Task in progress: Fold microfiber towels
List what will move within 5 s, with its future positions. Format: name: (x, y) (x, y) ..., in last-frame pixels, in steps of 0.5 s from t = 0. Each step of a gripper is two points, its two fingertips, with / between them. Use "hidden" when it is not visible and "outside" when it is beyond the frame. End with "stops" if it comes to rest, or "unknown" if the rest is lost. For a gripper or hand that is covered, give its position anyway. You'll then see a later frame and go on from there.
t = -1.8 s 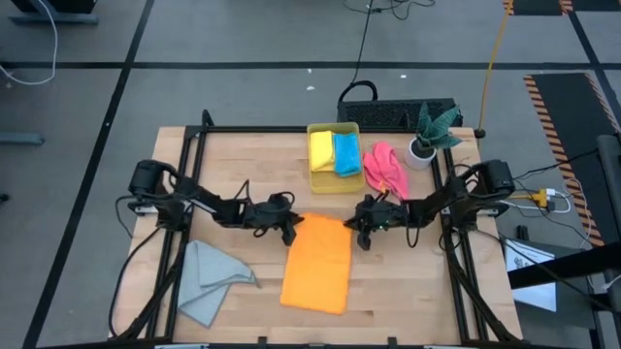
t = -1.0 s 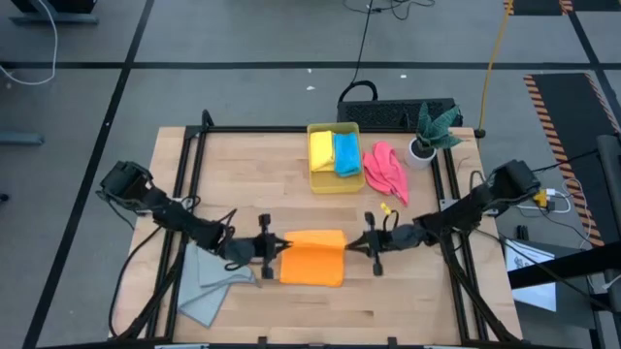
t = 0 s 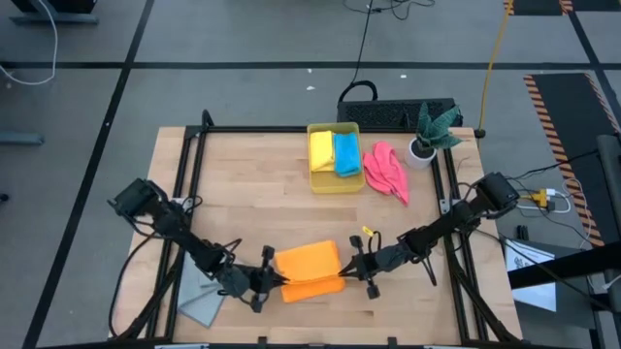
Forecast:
robot's left gripper: (289, 283)/(289, 283) (287, 287)/(287, 289) (289, 288)/(288, 290) (290, 282)/(290, 284) (304, 251)/(304, 251) (292, 282)/(291, 284) (293, 289)/(289, 298) (286, 270)/(284, 283) (286, 266)/(284, 278) (294, 273)/(292, 285) (293, 273)/(290, 286)
robot's right gripper: (339, 275)/(339, 275) (342, 279)/(340, 272) (338, 289)/(333, 279) (331, 273)/(331, 272) (335, 250)/(335, 249) (337, 267)/(337, 267) (336, 268)/(335, 268) (333, 279)/(333, 279) (339, 285)/(339, 285) (342, 284)/(342, 283) (355, 310)/(350, 302)

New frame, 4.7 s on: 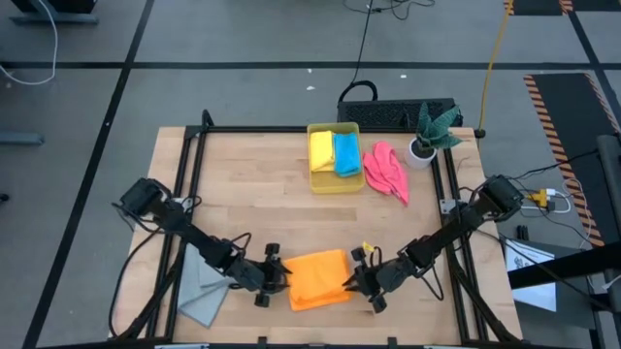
orange microfiber towel: (317, 279) (316, 266) (314, 252) (313, 249) (312, 250) (310, 253) (309, 256) (307, 261) (304, 273) (302, 283) (303, 285)
robot's left gripper: (292, 274)/(290, 286) (294, 268)/(292, 280) (291, 223)/(293, 234) (289, 257)/(285, 266) (290, 256)/(288, 262) (293, 259)/(287, 272) (296, 267)/(295, 268) (291, 276)/(291, 277) (291, 286)/(291, 286) (289, 303)/(289, 304) (290, 307)/(289, 309)
robot's right gripper: (345, 289)/(343, 286) (343, 294)/(340, 285) (332, 240)/(332, 239) (333, 252)/(333, 251) (333, 252)/(333, 251) (335, 251)/(335, 250) (335, 251)/(335, 250) (335, 251)/(335, 250) (335, 251)/(335, 250) (331, 261)/(331, 260) (309, 266)/(309, 266)

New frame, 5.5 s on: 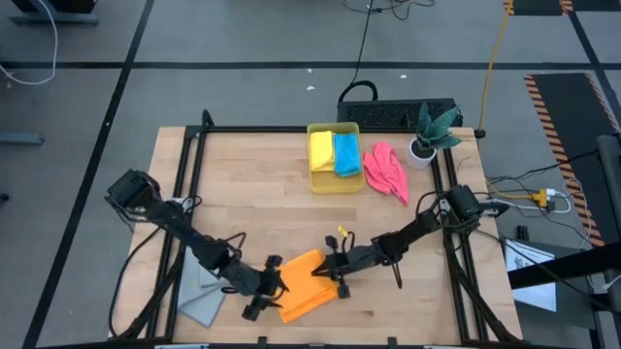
orange microfiber towel: (305, 285) (309, 274) (313, 263) (313, 263) (314, 263) (315, 269) (317, 280) (320, 280) (322, 280) (323, 280) (328, 281)
robot's left gripper: (289, 294)/(282, 309) (281, 270)/(281, 280) (291, 253)/(292, 261) (285, 246)/(287, 253) (285, 246)/(287, 253) (285, 247)/(287, 254) (289, 249)/(291, 257) (312, 245)/(313, 252) (296, 241)/(298, 248) (306, 243)/(308, 250) (301, 255)/(301, 262)
robot's right gripper: (312, 274)/(312, 273) (320, 238)/(320, 237) (324, 286)/(322, 283) (317, 296)/(313, 287) (311, 288)/(310, 286) (315, 286)/(315, 286) (324, 305)/(324, 305) (331, 310)/(331, 310) (337, 305)/(337, 305) (343, 302)/(343, 302) (352, 299)/(352, 299)

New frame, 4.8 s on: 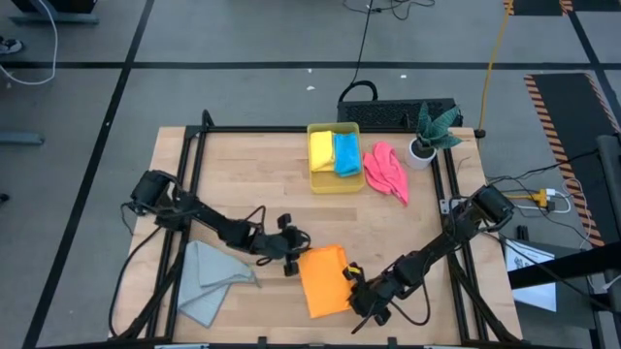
orange microfiber towel: (326, 280) (332, 281) (336, 282) (341, 282) (343, 282) (343, 282) (343, 282) (343, 283) (344, 282) (345, 280) (348, 274)
robot's left gripper: (310, 241)/(311, 248) (297, 273)/(297, 281) (313, 251)/(313, 259) (302, 274)/(304, 281) (314, 263)/(315, 270) (319, 252)/(320, 260) (323, 254)/(324, 261) (323, 252)/(325, 260) (327, 268)/(327, 276) (331, 256)/(331, 264) (330, 256)/(330, 264)
robot's right gripper: (349, 301)/(349, 301) (361, 287)/(360, 286) (367, 293)/(365, 282) (372, 279)/(371, 272) (372, 274)/(372, 268) (371, 277)/(372, 272) (371, 276)/(372, 271) (367, 278)/(367, 278) (370, 292)/(370, 292) (371, 271)/(371, 270) (372, 248)/(372, 248)

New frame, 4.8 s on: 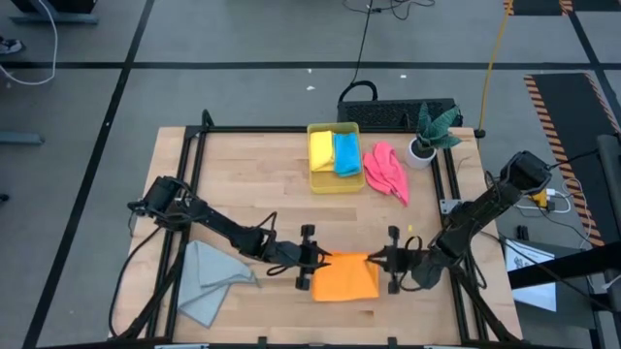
robot's left gripper: (331, 255)/(330, 263) (331, 254)/(331, 261) (328, 246)/(329, 253) (329, 254)/(329, 261) (323, 259)/(323, 260) (327, 260)/(327, 260) (325, 241)/(325, 242) (330, 239)/(330, 240) (328, 236)/(328, 237) (330, 230)/(332, 242) (324, 233)/(326, 241)
robot's right gripper: (364, 259)/(364, 259) (373, 253)/(373, 253) (373, 254)/(373, 254) (374, 256)/(374, 256) (374, 256)/(374, 256) (376, 261)/(376, 261) (378, 258)/(378, 258) (381, 264)/(381, 264) (380, 258)/(380, 257) (377, 264)/(378, 258) (372, 255)/(372, 255)

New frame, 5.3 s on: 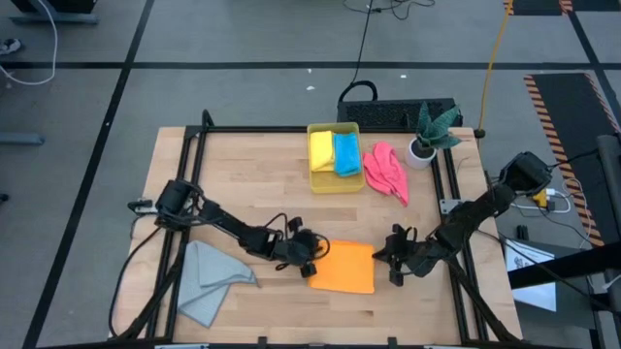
robot's left gripper: (321, 240)/(322, 247) (322, 239)/(323, 244) (316, 248)/(317, 251) (315, 250)/(316, 253) (314, 247)/(315, 251) (303, 244)/(304, 247) (314, 263)/(314, 267) (314, 232)/(315, 235) (313, 261)/(313, 264) (309, 230)/(310, 233) (314, 265)/(314, 269)
robot's right gripper: (373, 257)/(373, 257) (369, 272)/(369, 272) (367, 271)/(367, 271) (364, 254)/(364, 254) (360, 268)/(360, 268) (360, 257)/(360, 257) (358, 255)/(358, 255) (362, 274)/(362, 274) (364, 272)/(364, 272) (364, 296)/(364, 296) (357, 271)/(357, 271)

